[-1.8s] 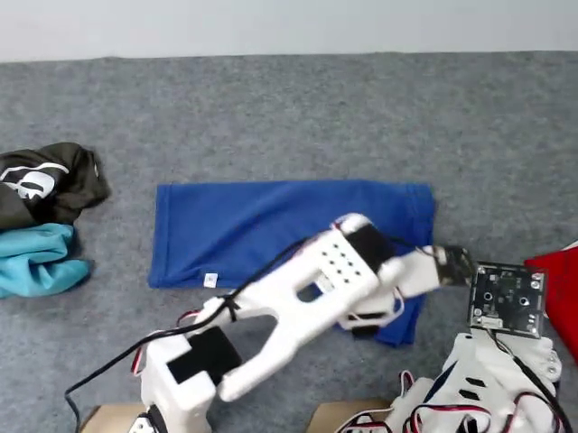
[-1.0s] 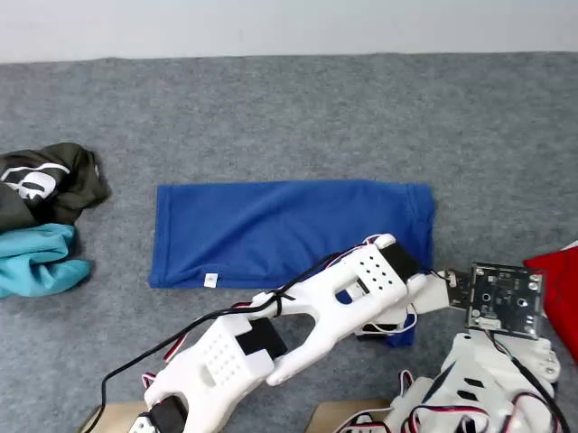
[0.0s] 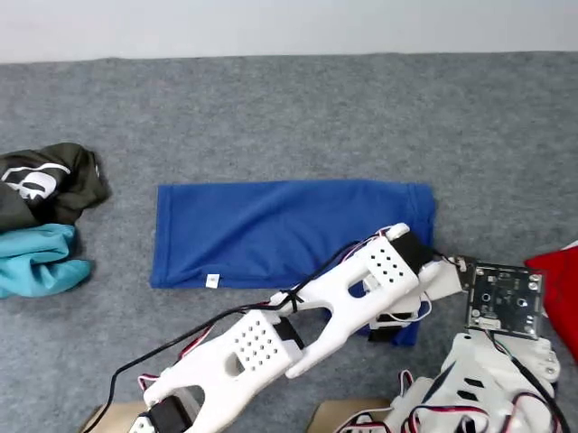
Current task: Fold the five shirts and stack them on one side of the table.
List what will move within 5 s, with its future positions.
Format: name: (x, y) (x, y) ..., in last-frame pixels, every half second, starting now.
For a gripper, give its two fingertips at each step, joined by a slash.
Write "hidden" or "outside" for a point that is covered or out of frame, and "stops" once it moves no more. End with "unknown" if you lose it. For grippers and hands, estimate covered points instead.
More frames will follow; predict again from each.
blue shirt: (306, 245) (307, 243) (302, 237) (296, 232) stops
left gripper: (368, 315)/(373, 340) (377, 316)/(382, 323) (369, 285)/(374, 291) (361, 253)/(366, 260) (352, 237)/(357, 243) (343, 224)/(348, 230) (333, 208)/(341, 214) (331, 221)/(342, 233) (331, 240)/(345, 258) (338, 226)/(355, 243) (271, 172)/(295, 182)
right gripper: (479, 370)/(492, 372) (476, 368)/(490, 370) (476, 368)/(490, 370) (476, 368)/(490, 370) (476, 368)/(490, 370) (476, 368)/(490, 370) (474, 368)/(488, 370) (473, 368)/(487, 370) (473, 368)/(487, 370) (473, 368)/(487, 370) (473, 347)/(487, 348)

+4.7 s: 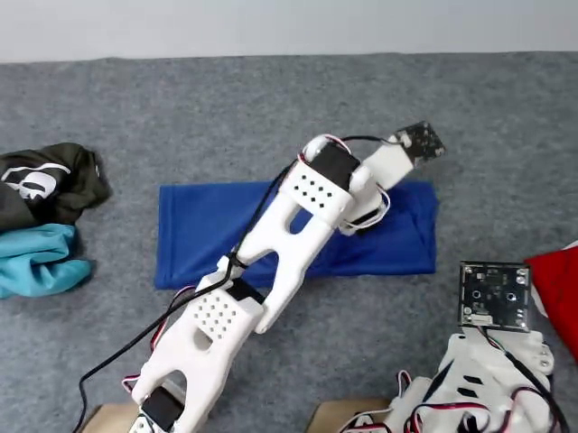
blue shirt: (294, 231) (294, 231) (294, 231) (294, 231) (294, 231) (296, 231) (291, 231) (284, 230) (277, 230) (284, 229) (294, 229)
left gripper: (345, 216)/(363, 233) (221, 142)/(250, 149) (159, 191)/(194, 196) (139, 230)/(176, 236) (147, 246)/(183, 253) (174, 250)/(189, 253) (186, 235)/(195, 238) (193, 217)/(202, 220) (199, 199)/(208, 201) (245, 197)/(253, 200) (300, 199)/(308, 204)
right gripper: (473, 368)/(487, 370) (472, 334)/(487, 334) (456, 314)/(471, 312) (449, 306)/(464, 303) stops

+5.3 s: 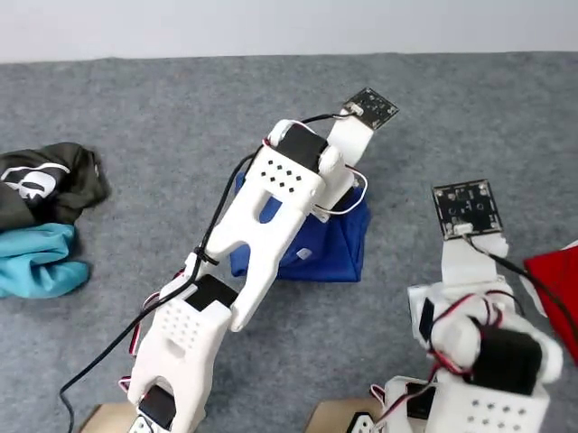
left gripper: (333, 200)/(340, 206) (339, 213)/(352, 221) (292, 191)/(310, 199) (210, 146)/(231, 152) (137, 183)/(162, 186) (69, 216)/(93, 213) (71, 220)/(95, 217) (72, 222)/(97, 220) stops
right gripper: (449, 309)/(464, 307) (449, 313)/(465, 310) (444, 306)/(459, 303) (433, 293)/(449, 289) (376, 253)/(390, 245) (332, 235)/(345, 225) (340, 218)/(352, 210) (338, 206)/(350, 199) (347, 228)/(360, 222) (362, 230)/(374, 224) (358, 230)/(375, 227)

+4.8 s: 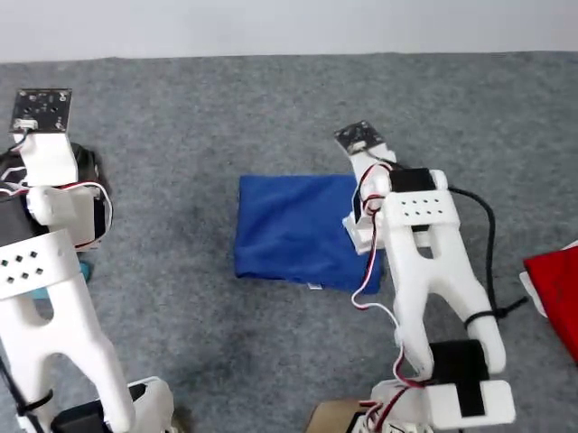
blue shirt: (308, 231) (308, 231) (308, 231) (305, 231) (331, 223) (356, 216) (381, 208) (381, 208) (381, 208) (383, 205) (385, 201)
right gripper: (369, 227)/(381, 222) (340, 235)/(367, 234) (331, 239)/(363, 239) (342, 236)/(353, 235) (370, 221)/(381, 217) (398, 206)/(409, 200) (425, 191)/(436, 183) (409, 180)/(425, 193) (377, 198)/(405, 218) (386, 200)/(406, 216) (395, 203)/(407, 213)

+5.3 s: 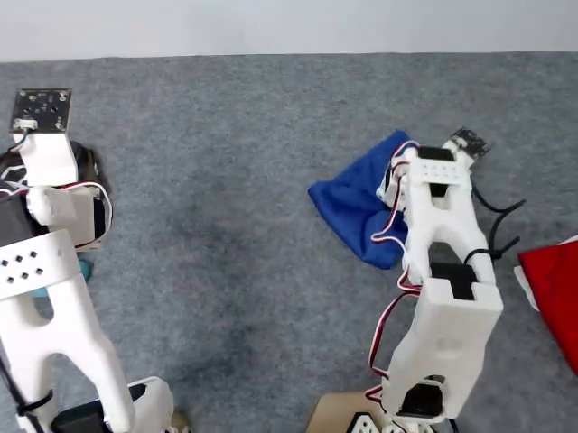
blue shirt: (387, 199) (444, 216) (501, 234) (558, 251) (563, 286) (564, 297) (565, 301) (565, 304) stops
left gripper: (74, 224)/(98, 223) (82, 223)/(106, 223) (91, 222)/(114, 223) (99, 221)/(122, 224) (102, 221)/(125, 224) (103, 221)/(126, 225) (103, 221)/(126, 225) (103, 221)/(126, 225) (103, 221)/(126, 225) (106, 226)/(128, 231) (107, 230)/(130, 235)
right gripper: (400, 205)/(408, 211) (458, 229)/(465, 236) (516, 254)/(521, 261) (573, 279)/(576, 286) outside outside outside outside outside outside outside

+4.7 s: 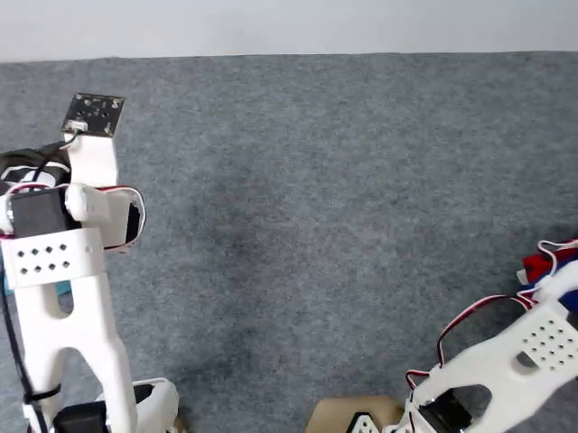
left gripper: (107, 230)/(130, 235) (107, 230)/(130, 235) (107, 230)/(130, 235) (107, 230)/(130, 235) (107, 230)/(130, 235) (107, 230)/(130, 235) (107, 230)/(130, 235) (105, 234)/(128, 238) (103, 238)/(125, 242) (100, 243)/(123, 246) (72, 257)/(105, 255)
right gripper: outside outside outside (556, 294)/(571, 316) (544, 286)/(563, 310) (515, 280)/(537, 301) (452, 273)/(481, 283) (440, 281)/(469, 287) (442, 293)/(468, 297) (443, 305)/(468, 307) (451, 271)/(470, 269)

